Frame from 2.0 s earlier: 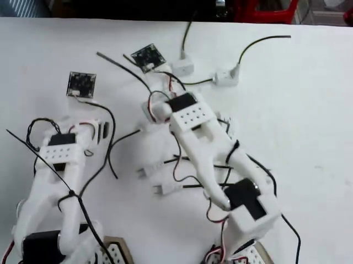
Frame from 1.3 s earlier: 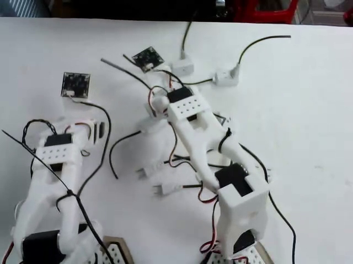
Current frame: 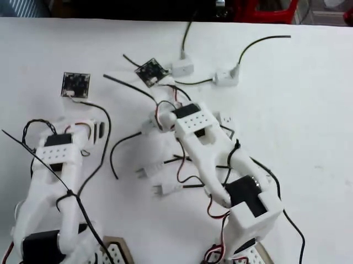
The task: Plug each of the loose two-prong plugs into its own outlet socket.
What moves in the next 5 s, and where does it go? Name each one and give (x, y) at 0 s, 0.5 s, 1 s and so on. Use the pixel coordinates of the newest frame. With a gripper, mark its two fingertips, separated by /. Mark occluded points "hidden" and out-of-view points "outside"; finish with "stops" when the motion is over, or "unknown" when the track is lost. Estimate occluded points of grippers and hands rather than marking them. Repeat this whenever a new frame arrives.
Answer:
white two-prong plug with black cord: (162, 113) (164, 113) (165, 113) (167, 113) (167, 116) (166, 115) (165, 112) (163, 109) (162, 109) (163, 110) (171, 94)
white outlet socket with black cord: (154, 124) (155, 125) (156, 125) (156, 125) (157, 125) (157, 124) (157, 124) (158, 125) (159, 128) (161, 129) (167, 111)
right gripper: (157, 118)/(168, 112) (158, 118)/(169, 111) (160, 118)/(171, 111) (161, 118)/(172, 111) (162, 121)/(172, 114) (161, 120)/(172, 113) (160, 117)/(171, 110) (159, 115)/(169, 109) (158, 116)/(169, 109) (160, 117)/(171, 111) (169, 102)/(179, 96)

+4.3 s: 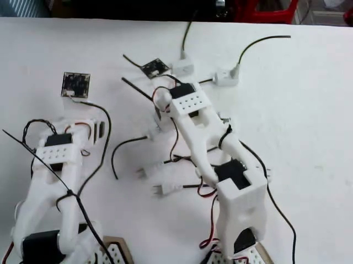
white two-prong plug with black cord: (162, 111) (165, 109) (175, 82) (176, 70) (175, 70) (175, 70) (175, 70) (175, 70) hidden hidden (175, 70)
white outlet socket with black cord: (160, 130) (162, 126) (173, 99) (179, 86) (178, 85) (178, 85) (178, 85) (178, 85) hidden hidden (178, 85)
white outlet socket with black cord: (226, 124) (226, 124) hidden (226, 124) hidden (221, 121) (210, 114) (199, 110) (182, 116) (168, 122) hidden
right gripper: (158, 118)/(169, 111) (163, 117)/(173, 111) (175, 89)/(185, 84) (187, 83)/(199, 79) (201, 104)/(220, 100) (207, 117)/(228, 115) (199, 116)/(218, 114) (190, 117)/(206, 114) (173, 125)/(190, 120) (158, 139)/(175, 134) (156, 160)/(170, 159)

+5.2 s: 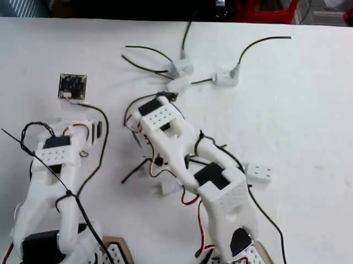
white two-prong plug with black cord: (151, 169) (150, 166) (163, 171) (205, 144) (209, 137) (205, 136) hidden hidden hidden hidden hidden
right gripper: (157, 164)/(170, 165) (156, 161)/(165, 161) (161, 157)/(171, 157) (203, 128)/(212, 127) (209, 119)/(218, 120) (204, 122)/(213, 123) (199, 137)/(209, 136) (201, 143)/(211, 141) (203, 143)/(212, 141) (202, 141)/(212, 139) (205, 140)/(215, 138)

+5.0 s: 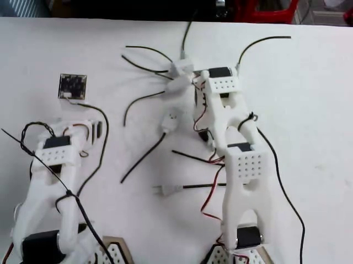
white two-prong plug with black cord: hidden hidden hidden hidden hidden hidden hidden (160, 128) (160, 130) (164, 127) (183, 116)
left gripper: (101, 129)/(93, 130) (101, 129)/(93, 130) (101, 129)/(93, 130) (101, 129)/(93, 130) (101, 129)/(93, 130) (108, 123)/(100, 124) (115, 116)/(106, 117) (122, 110)/(113, 110) (146, 111)/(131, 111) (159, 123)/(134, 118) (160, 131)/(130, 125)
right gripper: (205, 140)/(215, 138) (206, 141)/(216, 139) (208, 148)/(217, 146) (208, 148)/(217, 146) (210, 152)/(219, 150) (191, 145)/(201, 142) (172, 139)/(184, 135) (154, 133)/(166, 128) (153, 138)/(166, 133) (156, 135)/(167, 128) (177, 119)/(189, 115)

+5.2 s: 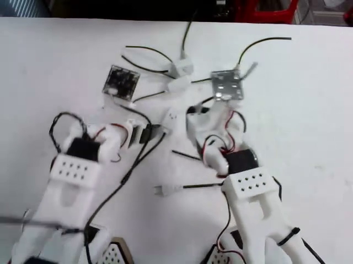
white outlet socket with black cord: (170, 120) (170, 120) (164, 117) (153, 112) (150, 112) (160, 119) (175, 125) stops
white two-prong plug with black cord: (194, 111) (226, 99) (239, 95) (239, 95) (239, 95) (239, 95) (238, 95) (234, 97) (210, 108) (185, 116) (183, 116)
left gripper: (160, 130)/(130, 125) (181, 135)/(154, 122) (179, 128)/(156, 114) (163, 115)/(143, 103) (160, 117)/(142, 106) (166, 127)/(152, 115) (178, 128)/(165, 116) (180, 112)/(164, 102) (153, 95)/(129, 85) (125, 112)/(98, 107) (128, 129)/(104, 126)
right gripper: (190, 111)/(204, 110) (223, 98)/(236, 101) (237, 92)/(249, 98) (237, 92)/(249, 98) (237, 92)/(249, 98) (237, 92)/(249, 98) (235, 93)/(248, 98) (230, 96)/(244, 97) (203, 109)/(216, 104) (178, 118)/(190, 113) (177, 119)/(189, 114)

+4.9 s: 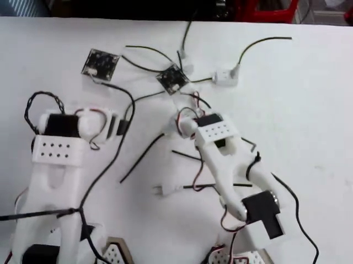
white outlet socket with black cord: (176, 125) (176, 125) (176, 124) (177, 126) (177, 124) (180, 120) (183, 117) (192, 103) (200, 91) stops
white two-prong plug with black cord: (183, 116) (183, 115) (185, 116) (188, 119) (188, 119) (191, 115) (193, 112) (202, 98) (210, 86) stops
left gripper: (128, 128)/(103, 125) (130, 131)/(105, 128) (131, 131)/(106, 127) (160, 99)/(137, 100) (180, 110)/(157, 107) (167, 109)/(146, 107) (154, 108)/(134, 107) (143, 105)/(125, 105) (135, 102)/(119, 103) (131, 101)/(114, 103) (127, 100)/(110, 103)
right gripper: (177, 119)/(189, 114) (177, 118)/(189, 113) (179, 118)/(191, 113) (181, 122)/(194, 116) (183, 122)/(195, 117) (185, 118)/(197, 113) (187, 114)/(199, 109) (197, 102)/(209, 98) (206, 103)/(219, 101) (208, 132)/(222, 129) (210, 162)/(225, 158)

